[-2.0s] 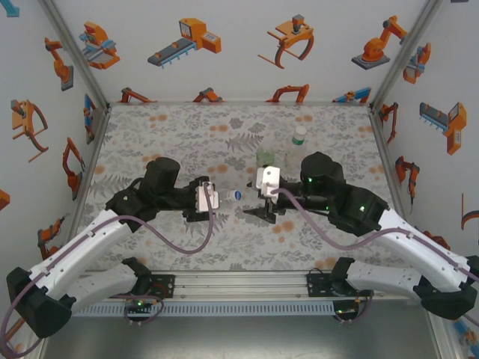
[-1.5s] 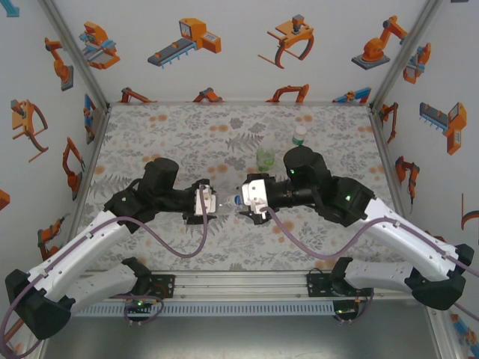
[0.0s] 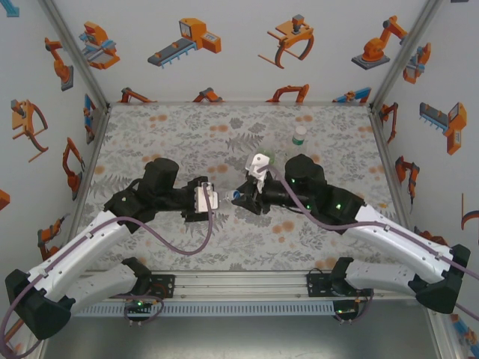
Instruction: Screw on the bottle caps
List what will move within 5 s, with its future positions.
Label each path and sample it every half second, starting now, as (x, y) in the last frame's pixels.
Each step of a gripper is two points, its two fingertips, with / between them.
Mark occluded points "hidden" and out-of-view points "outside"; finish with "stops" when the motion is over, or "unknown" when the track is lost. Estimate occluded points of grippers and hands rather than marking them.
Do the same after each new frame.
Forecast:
robot's right gripper: (228, 194)/(232, 184) (236, 175)/(243, 174) (235, 172)/(248, 172) (241, 191)/(249, 171) (235, 210)/(232, 190) (231, 208)/(229, 193) (229, 203)/(229, 190) (229, 178)/(235, 174) (234, 171)/(241, 172) (240, 179)/(251, 166) (237, 208)/(238, 186)

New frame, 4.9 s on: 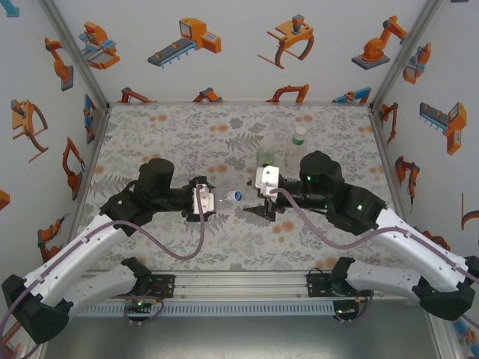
robot's left gripper: (222, 191)/(222, 211) (222, 194)/(221, 213) (222, 194)/(221, 213) (221, 191)/(221, 210) (215, 185)/(217, 204) (216, 184)/(219, 203) (218, 186)/(220, 205) (222, 196)/(221, 216) (223, 200)/(221, 219) stops
robot's right gripper: (239, 205)/(241, 183) (232, 212)/(230, 193) (228, 209)/(227, 193) (227, 201)/(227, 188) (226, 176)/(231, 171) (236, 171)/(242, 172) (230, 175)/(240, 165) (236, 211)/(235, 191) (234, 218)/(231, 201) stops

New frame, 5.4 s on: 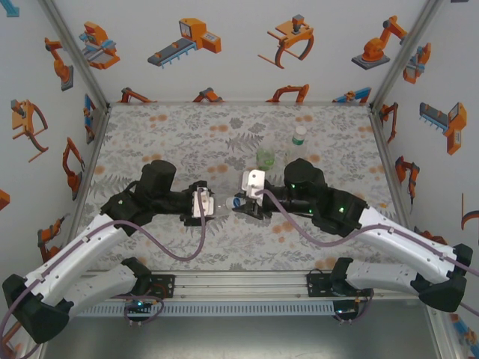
clear plastic bottle with blue and white cap: (220, 203) (219, 197) (220, 197) (221, 200) (222, 204) (222, 206) (222, 206) (220, 201) (218, 194) (219, 191) (221, 200)
robot's left gripper: (221, 198)/(220, 217) (217, 191)/(218, 209) (219, 189)/(220, 208) (221, 193)/(221, 213) (223, 199)/(222, 218) (224, 200)/(222, 219) (224, 201)/(222, 220) (220, 197)/(220, 216) (214, 186)/(216, 204) (216, 183)/(218, 201) (222, 193)/(222, 212)
robot's right gripper: (228, 205)/(229, 193) (233, 180)/(239, 179) (236, 176)/(248, 174) (237, 206)/(240, 185) (235, 214)/(232, 193) (232, 218)/(228, 200) (231, 217)/(228, 204) (225, 204)/(227, 192) (226, 175)/(233, 173) (230, 171)/(238, 170) (230, 195)/(235, 180)

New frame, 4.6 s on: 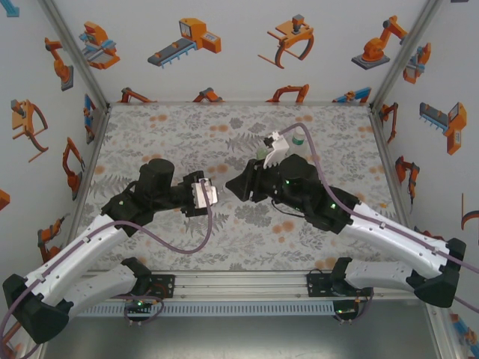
clear plastic bottle with blue and white cap: (219, 191) (221, 202) (222, 205) (222, 205) (222, 204) (219, 195) (219, 191) (219, 195) (220, 199) stops
robot's left gripper: (217, 183)/(219, 202) (223, 196)/(222, 216) (224, 201)/(222, 220) (224, 201)/(222, 220) (223, 199)/(221, 218) (217, 187)/(218, 206) (213, 183)/(216, 201) (216, 183)/(219, 201) (221, 190)/(221, 209) (223, 198)/(222, 217) (223, 199)/(222, 218)
robot's right gripper: (230, 170)/(240, 168) (230, 203)/(233, 186) (226, 215)/(225, 199) (227, 213)/(226, 199) (226, 208)/(226, 196) (223, 183)/(229, 176) (229, 171)/(236, 171) (227, 170)/(239, 166) (230, 210)/(231, 189) (229, 216)/(227, 197) (227, 213)/(226, 201)

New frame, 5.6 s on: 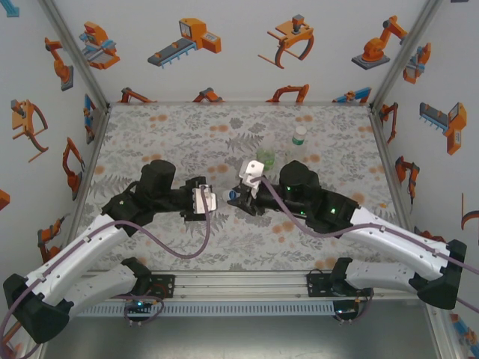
robot's left gripper: (219, 191)/(219, 209) (216, 181)/(219, 200) (215, 180)/(218, 198) (220, 189)/(221, 208) (222, 196)/(222, 215) (223, 196)/(222, 216) (223, 196)/(222, 216) (223, 196)/(222, 216) (221, 196)/(220, 215) (218, 187)/(220, 206) (218, 186)/(220, 205)
robot's right gripper: (224, 195)/(228, 184) (233, 174)/(240, 173) (235, 173)/(242, 174) (236, 187)/(247, 169) (235, 215)/(234, 193) (231, 214)/(230, 197) (229, 214)/(228, 196) (229, 212)/(228, 196) (226, 204)/(228, 192) (232, 173)/(239, 169) (235, 160)/(250, 158)

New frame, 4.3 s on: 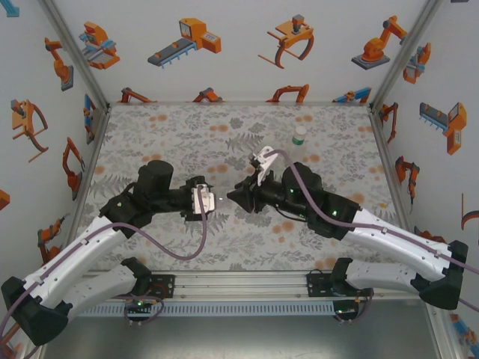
clear plastic bottle with blue and white cap: (220, 197) (222, 194) (222, 194) (221, 192) (220, 191) (226, 189) (241, 185) (257, 182) (264, 181) stops
robot's left gripper: (219, 190)/(220, 209) (218, 186)/(220, 205) (217, 185)/(219, 204) (215, 183)/(218, 201) (214, 182)/(217, 200) (214, 176)/(220, 208) (214, 175)/(220, 207) stops
robot's right gripper: (227, 183)/(234, 176) (234, 166)/(241, 165) (228, 166)/(242, 166) (227, 173)/(238, 174) (226, 172)/(233, 173) (231, 170)/(238, 171) (244, 159)/(254, 158) (257, 157)/(266, 154) (257, 160)/(265, 158) (254, 159)/(268, 155) (262, 149)/(278, 144)

